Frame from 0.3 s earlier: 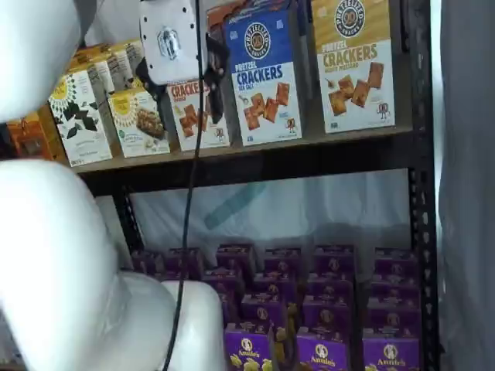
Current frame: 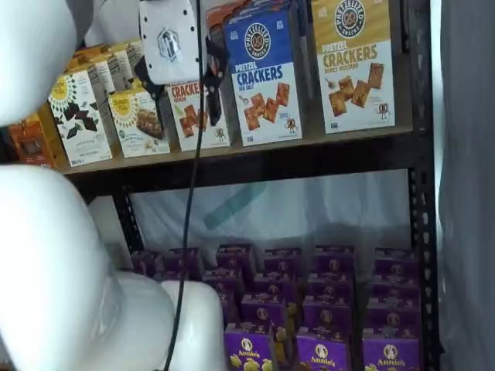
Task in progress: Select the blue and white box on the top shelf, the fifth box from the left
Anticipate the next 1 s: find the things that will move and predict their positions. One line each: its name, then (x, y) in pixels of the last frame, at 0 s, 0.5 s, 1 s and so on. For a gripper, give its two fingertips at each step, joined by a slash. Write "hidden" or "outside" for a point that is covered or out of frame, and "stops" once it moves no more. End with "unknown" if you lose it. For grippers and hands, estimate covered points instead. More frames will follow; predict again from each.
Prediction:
gripper: (163, 132)/(214, 126) (173, 126)/(221, 117) (185, 100)/(230, 90)

